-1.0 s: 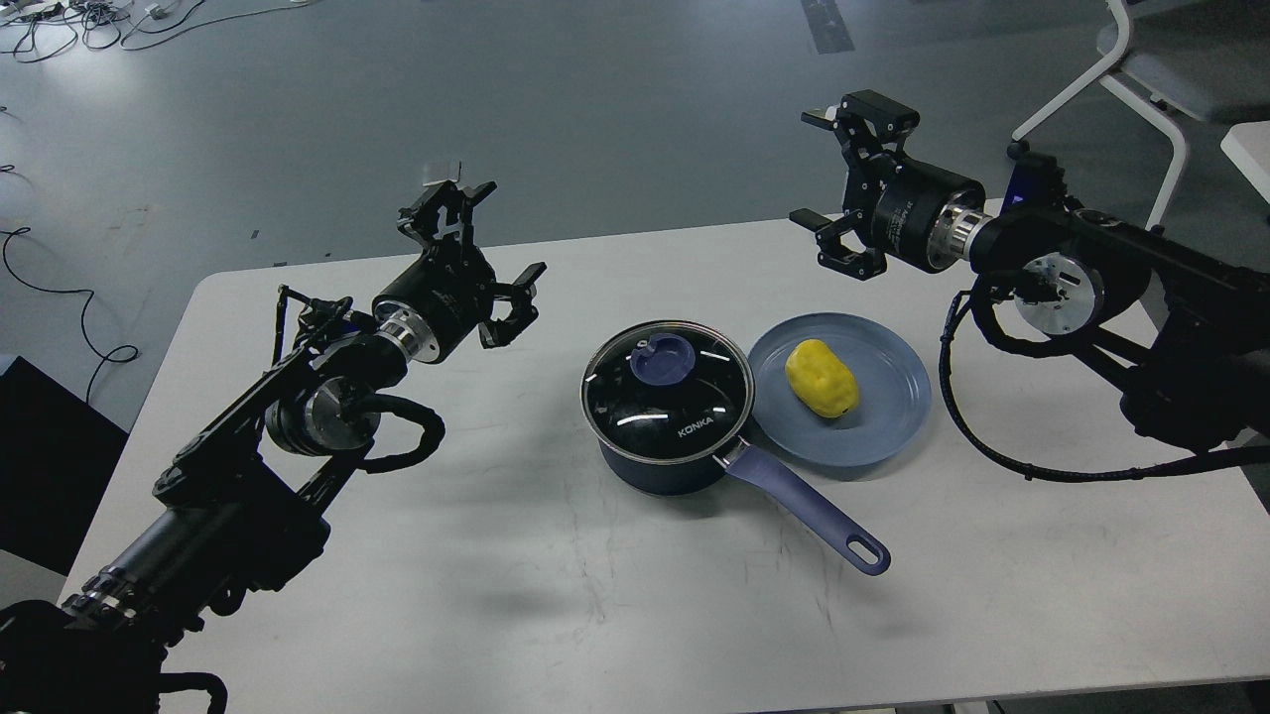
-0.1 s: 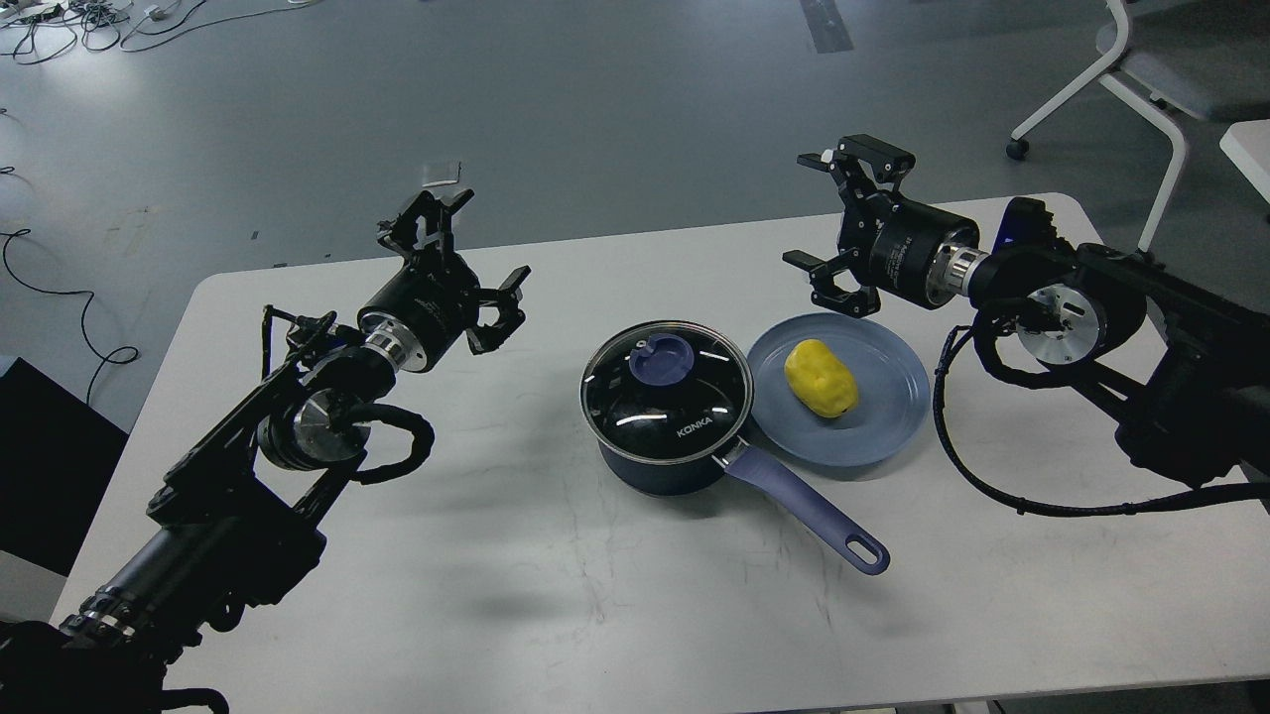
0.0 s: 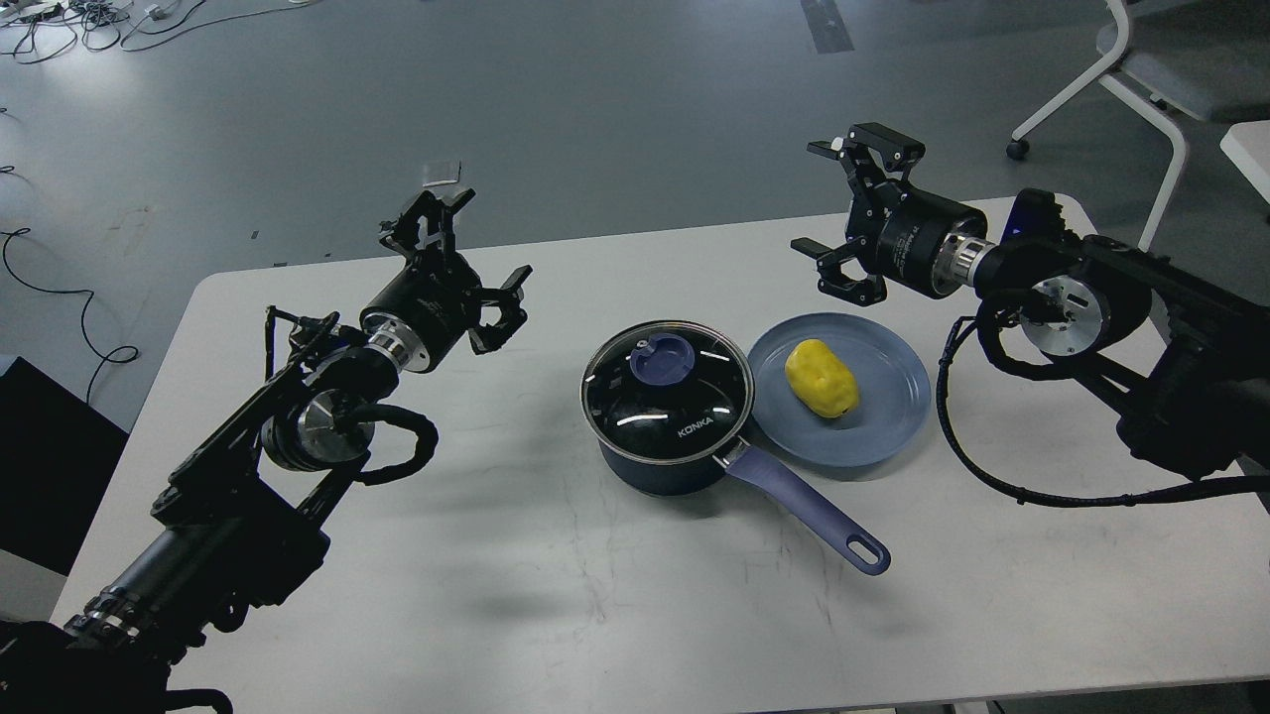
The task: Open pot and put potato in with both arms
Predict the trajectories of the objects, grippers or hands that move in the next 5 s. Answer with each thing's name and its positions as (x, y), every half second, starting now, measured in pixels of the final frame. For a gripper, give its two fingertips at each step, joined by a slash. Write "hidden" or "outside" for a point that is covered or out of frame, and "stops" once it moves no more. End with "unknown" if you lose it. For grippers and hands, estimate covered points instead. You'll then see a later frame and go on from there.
robot's left gripper: (461, 188)/(518, 256) (473, 191)/(529, 258) (465, 180)/(523, 246) (459, 86)/(439, 131) (615, 301)/(557, 238) (709, 355)/(656, 288) (710, 382)/(659, 317) (712, 383)/(661, 322) (717, 384)/(666, 325) (708, 370)/(676, 335) (702, 350)/(689, 336)
robot's right gripper: (816, 144)/(796, 234) (841, 101)/(813, 194) (845, 99)/(810, 192) (889, 125)/(854, 213) (904, 136)/(869, 222) (910, 142)/(876, 227) (916, 147)/(882, 231) (922, 154)/(888, 237) (924, 157)/(891, 240) stops

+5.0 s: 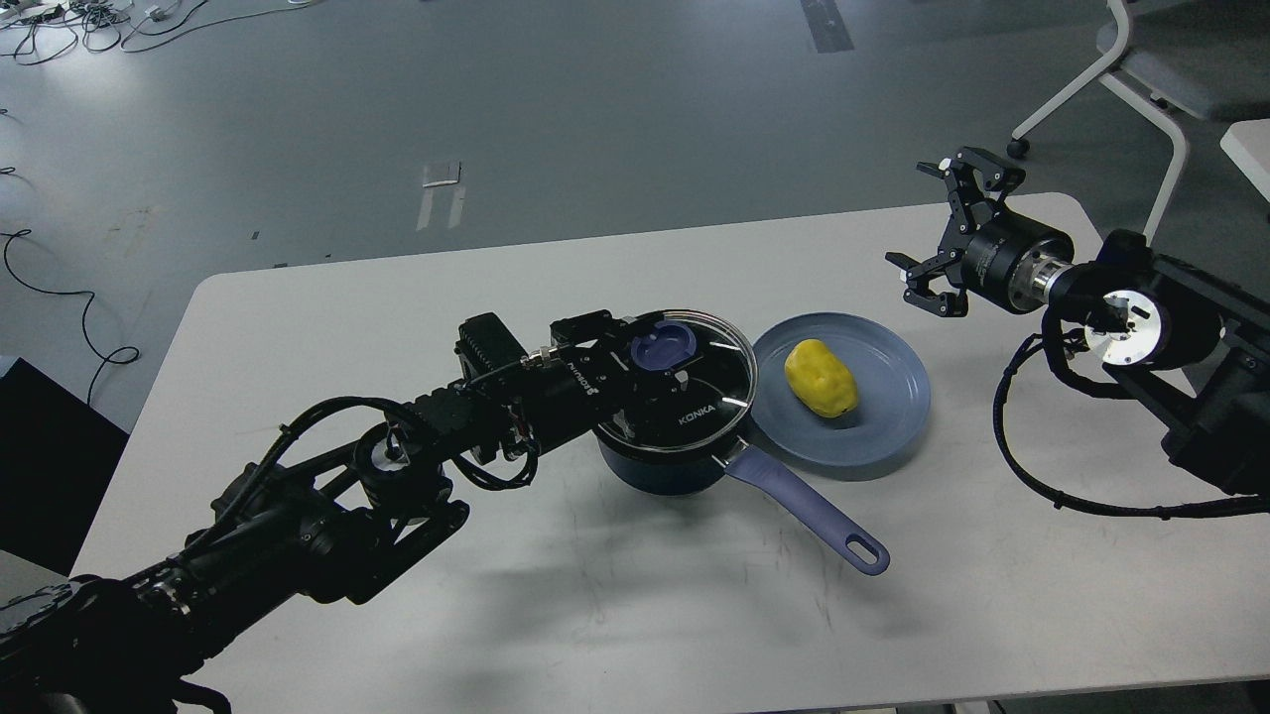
glass lid with blue knob: (673, 381) (629, 318) (452, 371) (428, 439) (439, 436) stops
yellow potato: (822, 379) (822, 379) (822, 379) (822, 379) (822, 379) (822, 379) (820, 379) (796, 373) (750, 261) (650, 371) (680, 411)
robot's left gripper: (702, 349)/(689, 335) (660, 262)/(645, 251) (448, 322)/(434, 311) (454, 418)/(440, 409) (458, 396)/(398, 374) (374, 142)/(347, 187) (330, 96)/(347, 176) (317, 101)/(334, 181) (322, 116)/(337, 195) (315, 116)/(332, 194) (332, 130)/(364, 213)
robot's right gripper: (927, 164)/(894, 246) (926, 163)/(893, 246) (916, 180)/(887, 261) (926, 182)/(899, 264) (929, 186)/(902, 267) (843, 191)/(865, 254) (804, 347)/(857, 327) (776, 386)/(793, 378) (725, 268)/(740, 257) (627, 396)/(666, 341) (626, 235)/(680, 221)

